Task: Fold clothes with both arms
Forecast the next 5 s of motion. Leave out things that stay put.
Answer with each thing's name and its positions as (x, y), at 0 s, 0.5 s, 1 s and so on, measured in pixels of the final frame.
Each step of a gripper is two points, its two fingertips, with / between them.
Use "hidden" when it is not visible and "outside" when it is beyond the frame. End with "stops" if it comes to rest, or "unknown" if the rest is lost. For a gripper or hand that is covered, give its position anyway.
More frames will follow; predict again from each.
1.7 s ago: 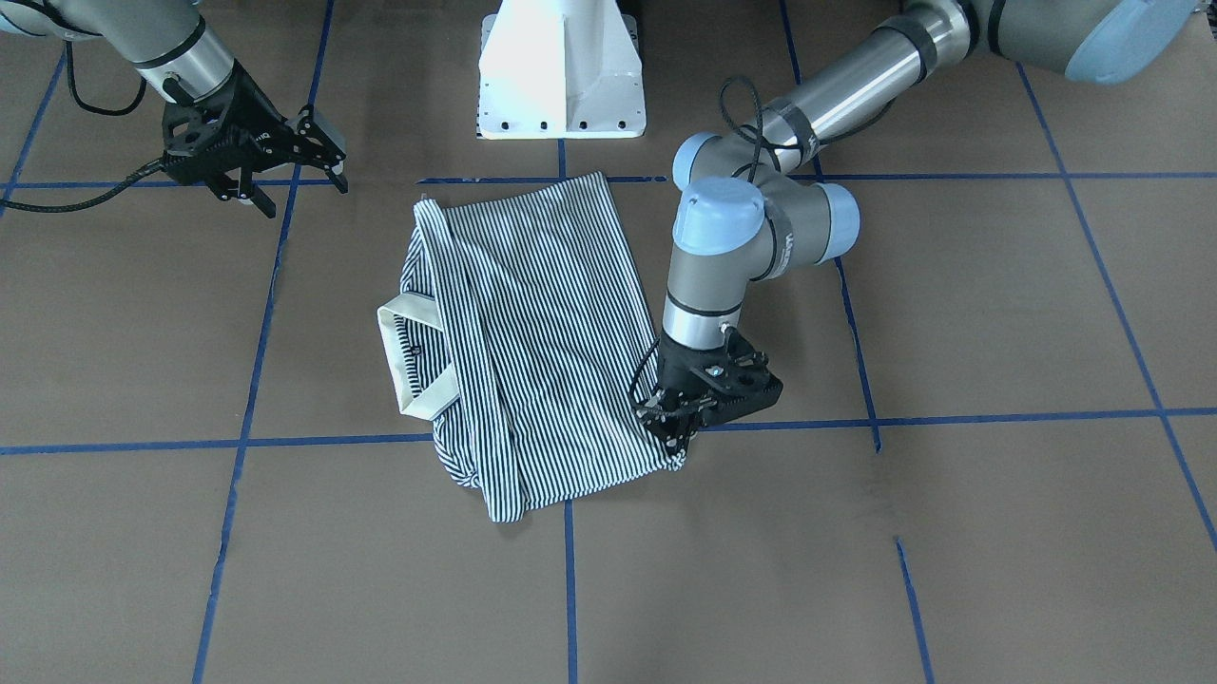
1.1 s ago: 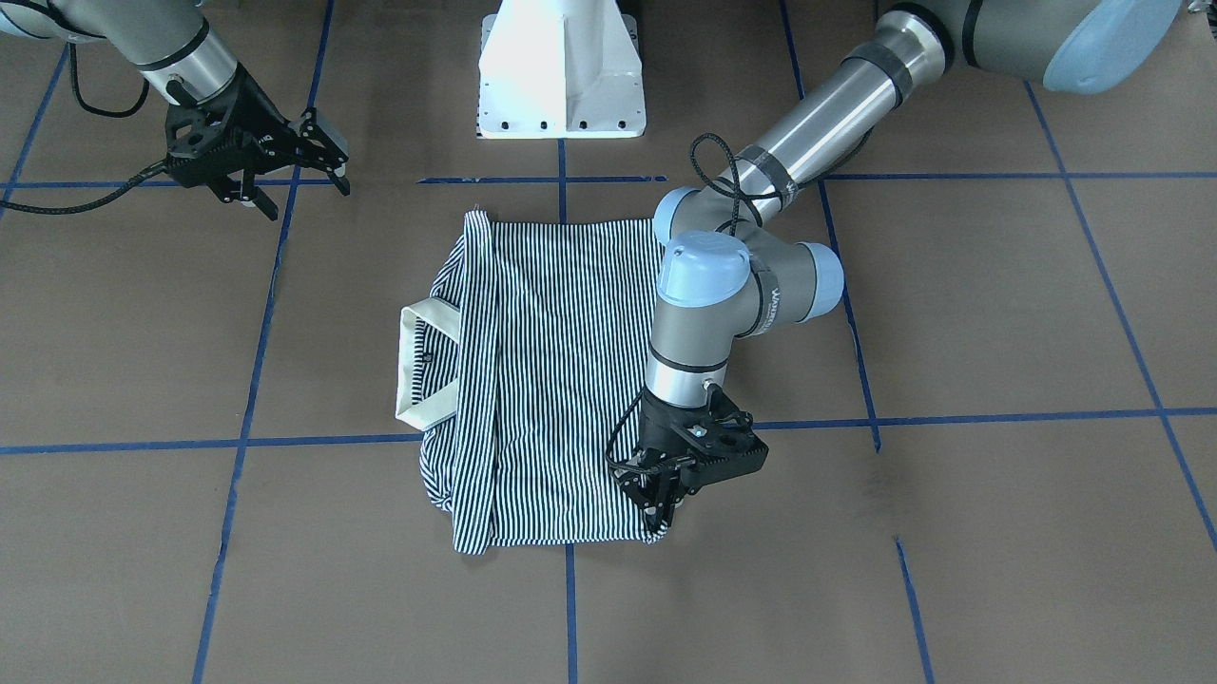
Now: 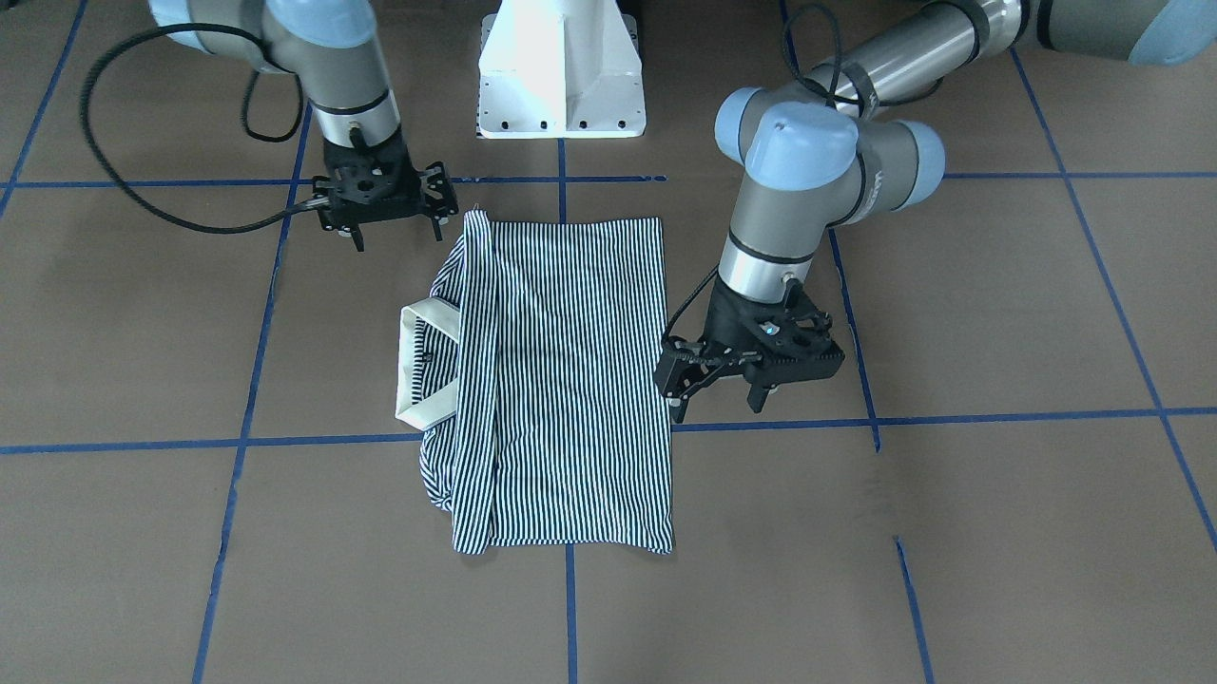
robot's left gripper: (749, 410)/(677, 418) (780, 346)/(707, 348) (787, 338)/(714, 339) stops
robot's right gripper: (440, 237)/(370, 247) (502, 238)/(437, 243) (507, 241)/(445, 245) (494, 241)/(432, 244) (485, 241)/(424, 241) (464, 246)/(402, 246) (413, 253)/(348, 253) (445, 262)/(377, 267) (500, 294)/(436, 303) (493, 293)/(430, 301) (483, 295)/(420, 302)

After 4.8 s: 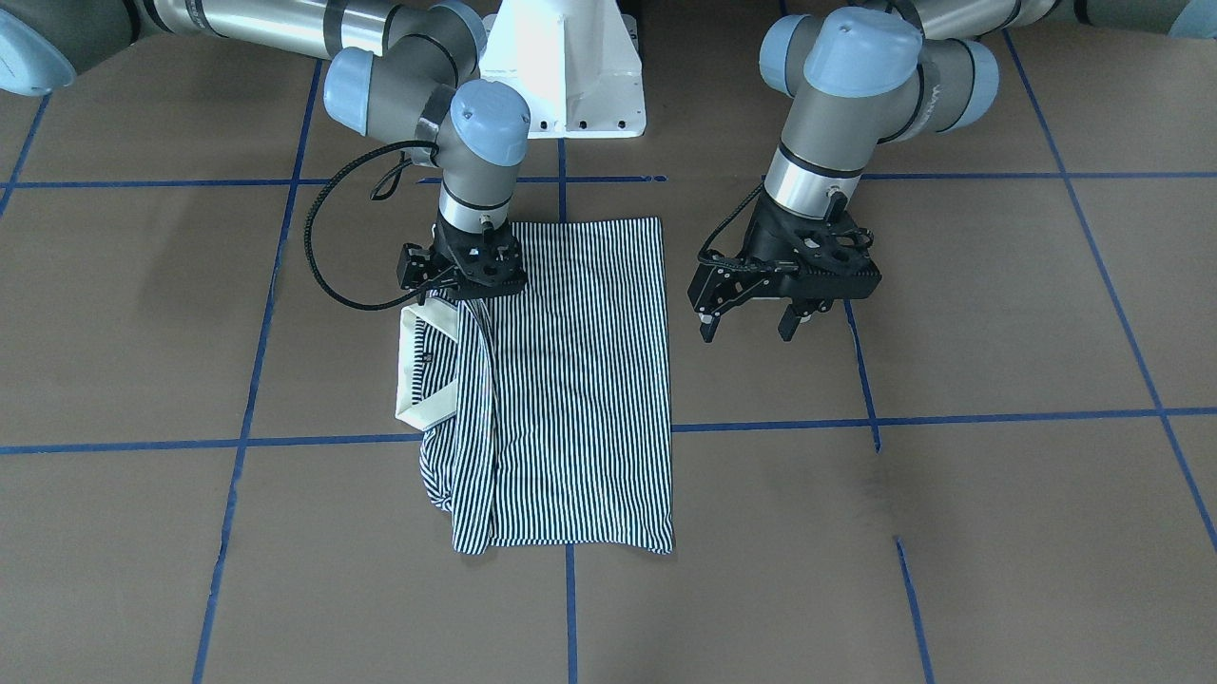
striped shirt with white collar: (548, 384) (548, 384) (548, 384) (534, 381) (515, 377) stops
robot's left gripper: (779, 338)/(707, 338) (778, 338)/(705, 338) (776, 337)/(702, 337) (774, 337)/(701, 336) (774, 336)/(701, 335) (772, 330)/(698, 327) (765, 312)/(689, 305) stops
robot's right gripper: (486, 294)/(424, 301) (475, 300)/(411, 306) (459, 308)/(395, 313) (410, 319)/(343, 324) (382, 331)/(311, 338) (439, 363)/(366, 374) (456, 391)/(387, 406) (448, 397)/(379, 413) (414, 419)/(342, 436) (304, 471)/(219, 496) (421, 455)/(344, 480)

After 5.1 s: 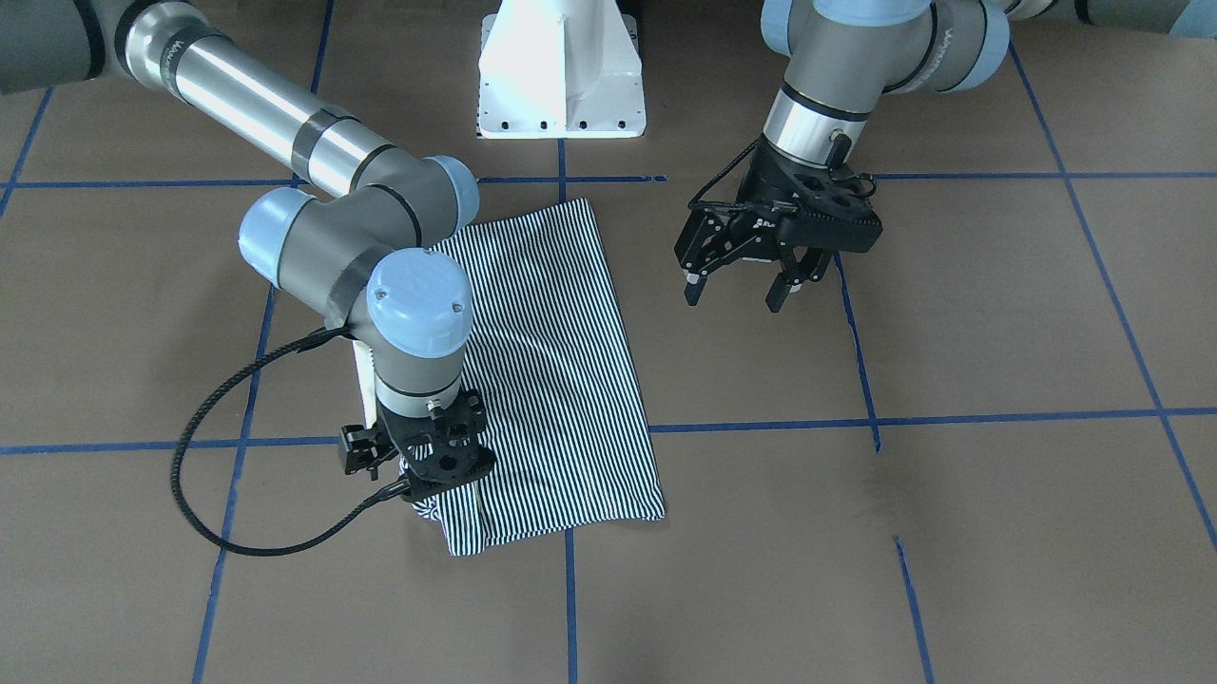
robot's left gripper: (767, 309)/(691, 301) (763, 306)/(687, 297) (760, 299)/(683, 289) (759, 297)/(681, 286) (757, 295)/(679, 283) (755, 294)/(677, 282) (756, 294)/(678, 283) (757, 295)/(680, 284) (756, 295)/(679, 283) (756, 294)/(678, 283) (744, 285)/(669, 275)
robot's right gripper: (449, 448)/(374, 473) (467, 438)/(397, 463) (459, 441)/(390, 465) (444, 452)/(373, 477) (396, 473)/(322, 499) (328, 504)/(247, 536) (408, 492)/(329, 524) (457, 487)/(383, 518) (448, 507)/(375, 538) (346, 561)/(264, 596) (327, 551)/(242, 590)

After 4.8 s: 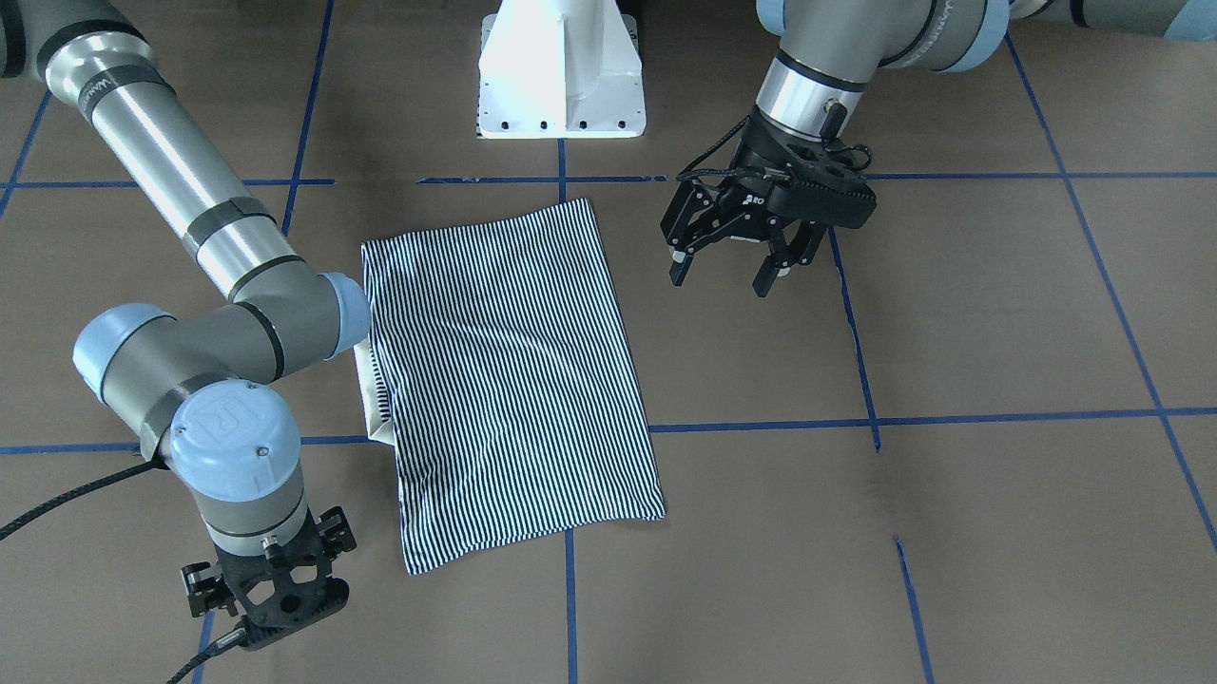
striped shirt with white collar: (508, 382) (508, 382) (508, 382) (508, 382) (508, 382) (508, 382) (508, 382) (509, 381) (515, 375) (522, 369) (527, 364)
robot's left gripper: (753, 293)/(676, 281) (680, 235)/(616, 235) (611, 204)/(559, 220) (606, 216)/(558, 238) (606, 210)/(558, 232) (601, 201)/(554, 222) (599, 203)/(556, 223) (592, 210)/(562, 224) (577, 216)/(576, 217) (612, 207)/(611, 207) (621, 202)/(619, 203)
robot's right gripper: (324, 567)/(238, 605) (314, 475)/(231, 509) (296, 373)/(216, 393) (291, 353)/(212, 370) (290, 354)/(211, 371) (289, 355)/(211, 371) (289, 355)/(210, 372) (288, 356)/(210, 372) (288, 355)/(210, 372) (331, 336)/(256, 338) (426, 277)/(366, 257)

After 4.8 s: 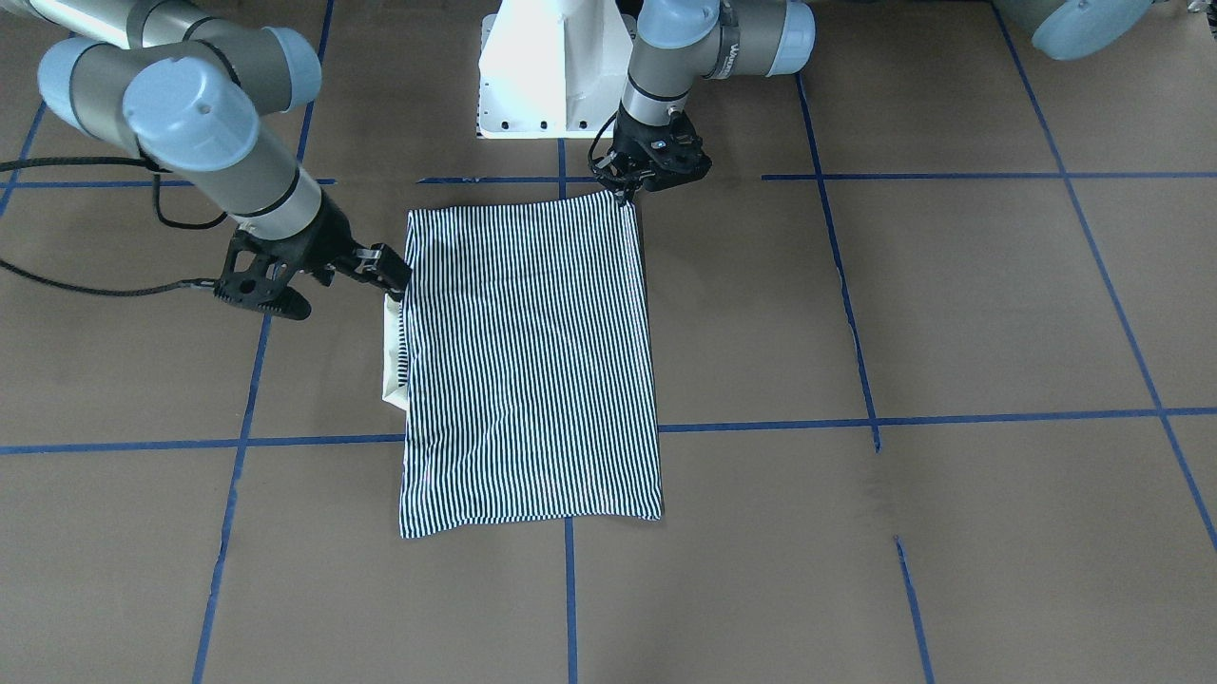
striped shirt with white collar: (527, 365) (527, 364) (528, 362) (529, 361) (529, 361) (529, 360) (529, 359) (529, 357) (529, 356) (529, 354) (537, 316)
robot's left gripper: (621, 203)/(620, 204) (618, 200)/(617, 200) (616, 199)/(615, 199) (613, 196)/(612, 197) (611, 194)/(610, 194) (611, 194)/(610, 194) (611, 193)/(609, 193) (610, 192)/(609, 192) (609, 192)/(608, 192) (609, 187)/(607, 187) (609, 143)/(608, 143)
robot's right gripper: (400, 294)/(335, 281) (477, 250)/(428, 221) (501, 248)/(457, 217) (488, 252)/(446, 218) (484, 249)/(443, 215) (482, 248)/(448, 220) (482, 244)/(455, 222) (480, 240)/(462, 226) (476, 230)/(473, 227) (478, 225)/(475, 222) (492, 181)/(489, 179)

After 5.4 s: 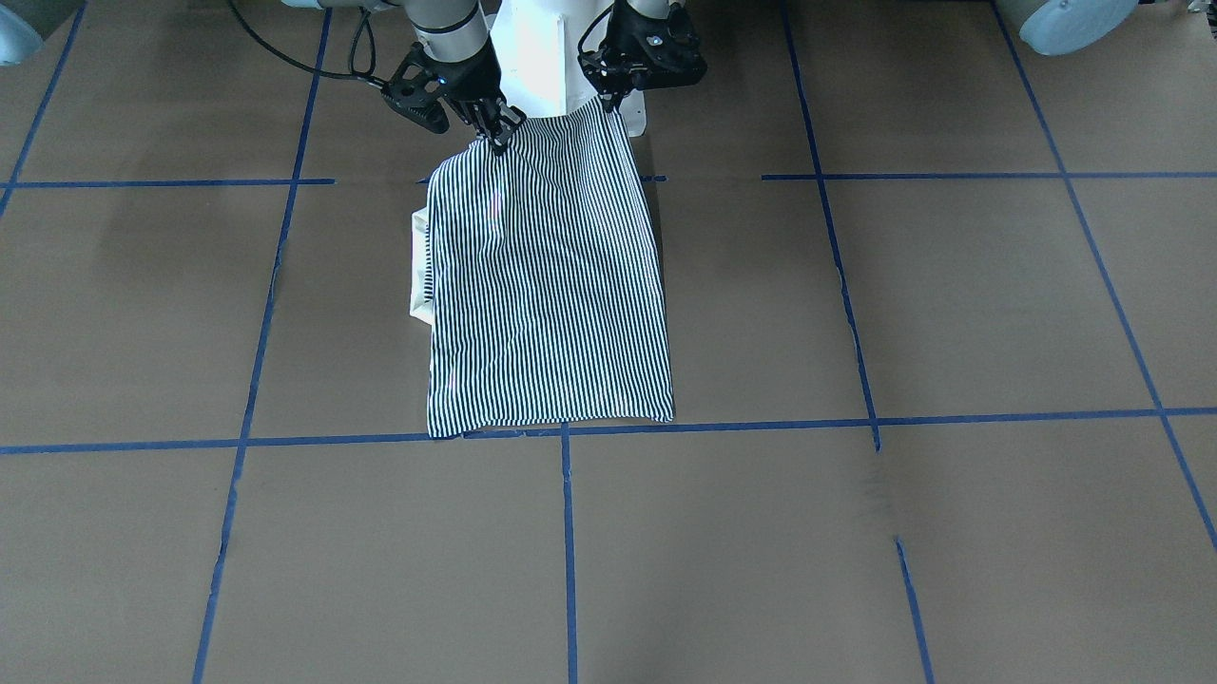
striped shirt with white collar: (546, 281) (546, 301) (547, 321) (548, 341) (549, 349) stops
robot's left gripper: (608, 111)/(607, 111) (627, 155)/(625, 155) (640, 236)/(638, 236) (654, 268)/(652, 268) (665, 307)/(658, 309) (786, 438)/(733, 460) (810, 429)/(745, 451) (857, 410)/(790, 428) (871, 409)/(804, 427) (869, 409)/(802, 426) (889, 417)/(820, 433)
robot's right gripper: (501, 152)/(498, 150) (491, 192)/(487, 190) (497, 258)/(493, 256) (508, 326)/(504, 324) (511, 362)/(506, 359) (511, 494)/(464, 463) (514, 489)/(449, 455) (537, 394)/(471, 369) (524, 386)/(456, 371) (443, 450)/(368, 441) (342, 509)/(253, 507)

